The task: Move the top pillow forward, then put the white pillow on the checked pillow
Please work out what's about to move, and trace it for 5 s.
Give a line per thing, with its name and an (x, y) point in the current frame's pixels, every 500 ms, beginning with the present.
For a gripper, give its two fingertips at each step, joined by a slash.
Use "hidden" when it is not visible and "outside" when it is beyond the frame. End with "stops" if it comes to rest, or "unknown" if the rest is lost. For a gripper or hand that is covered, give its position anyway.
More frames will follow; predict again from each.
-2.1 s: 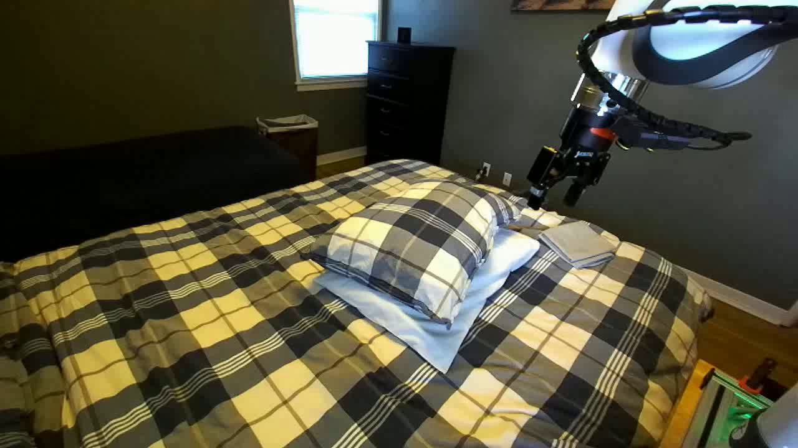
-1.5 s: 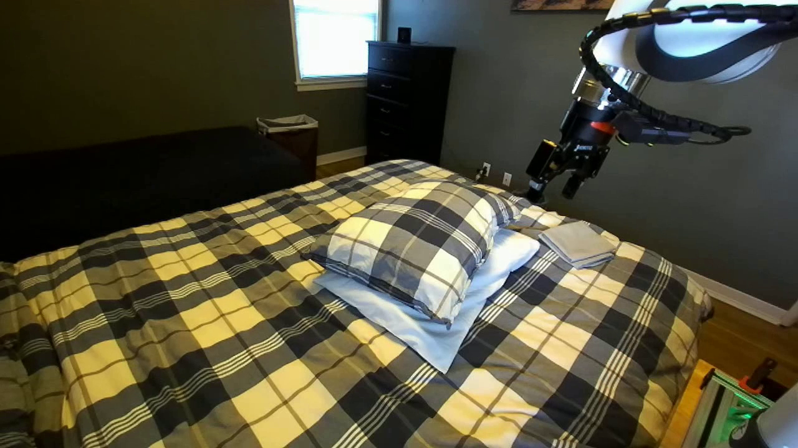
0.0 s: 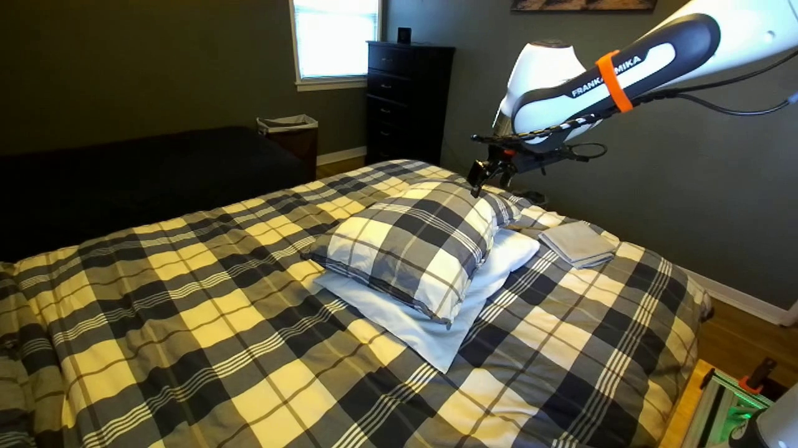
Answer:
checked pillow: (419, 244) (419, 244) (419, 244) (419, 244) (419, 244) (419, 244) (419, 244) (430, 246) (445, 250) (458, 253) (470, 256)
gripper: (501, 186)/(476, 196) (487, 220)/(461, 230) (499, 263)/(469, 273) (502, 273)/(472, 284) (474, 289)/(445, 300) (462, 300)/(439, 309) (454, 315)/(448, 319) (484, 325)/(482, 326) (523, 323)/(522, 324) (553, 324)/(552, 325) (587, 290)/(585, 291)

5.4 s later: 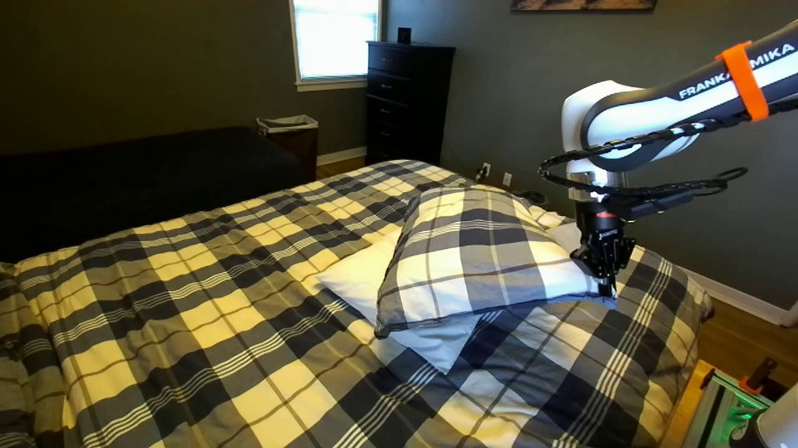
checked pillow: (479, 258) (476, 265) (478, 274) (482, 292) (485, 304) (484, 311) (479, 330) (474, 355) (473, 368) stops
gripper: (610, 293)/(608, 294) (603, 312)/(601, 313) (605, 330)/(603, 330) (631, 391)/(628, 391) (634, 402)/(631, 403) (617, 419)/(614, 419) outside outside outside outside outside

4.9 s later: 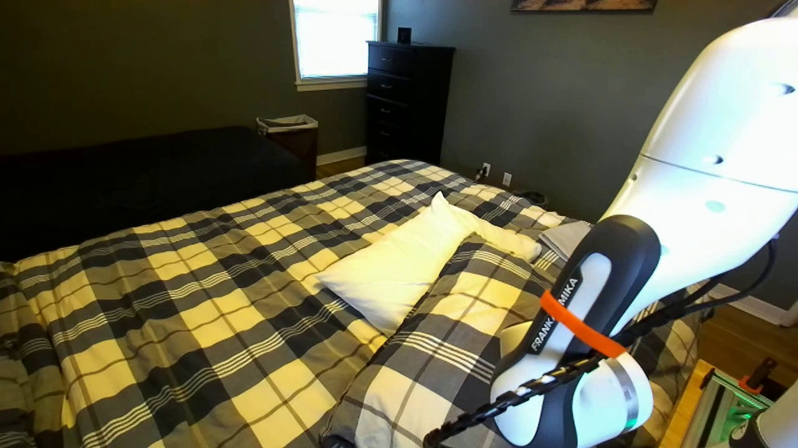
gripper: outside outside outside outside outside (512, 425)/(465, 412) (508, 429)/(459, 417) (460, 336)/(422, 329) (437, 301)/(403, 299) (432, 297)/(399, 295) (424, 270)/(397, 277)

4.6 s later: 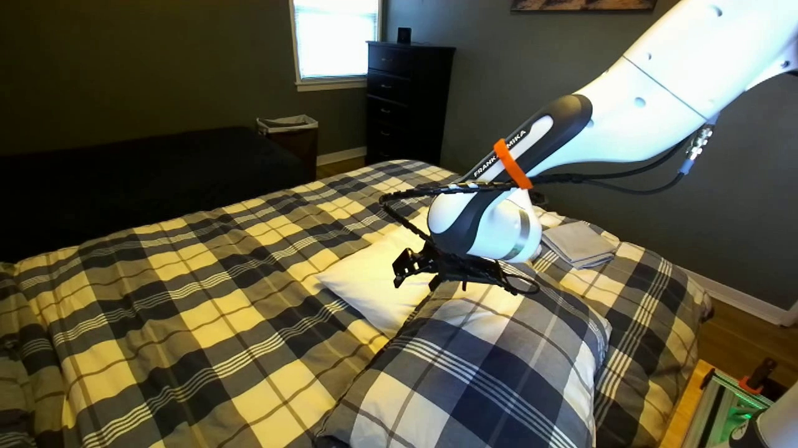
white pillow: (428, 270) (428, 270) (428, 270) (428, 270) (428, 270) (427, 266) (425, 256) (427, 241) (430, 225) (435, 209) (440, 194)
gripper: (429, 289)/(397, 286) (422, 271)/(396, 280) (404, 274)/(380, 289) (396, 287)/(373, 305) (395, 294)/(377, 310) (386, 294)/(379, 298) (386, 262)/(385, 262) (399, 203)/(397, 203) (409, 164)/(407, 164) (410, 169)/(408, 169) (428, 150)/(426, 150)

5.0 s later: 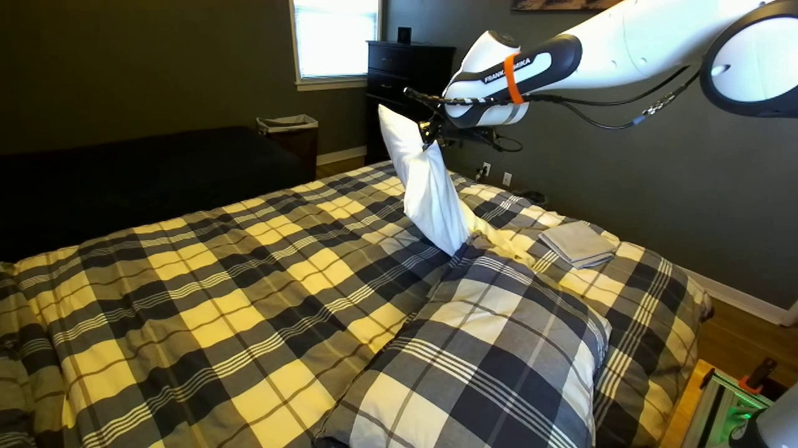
white pillow: (440, 194) (465, 165) (481, 160) (493, 165) (499, 175) (501, 178) (498, 183) (509, 190) (532, 195) (549, 203) (549, 230)
gripper: (428, 150)/(426, 150) (469, 113)/(467, 113) (492, 99)/(490, 99) (498, 92)/(496, 93) (499, 99)/(498, 100) (501, 115)/(501, 115) (500, 119)/(499, 120) (504, 139)/(504, 140) (537, 139)/(537, 140) (548, 151)/(548, 152) (541, 186)/(542, 187)

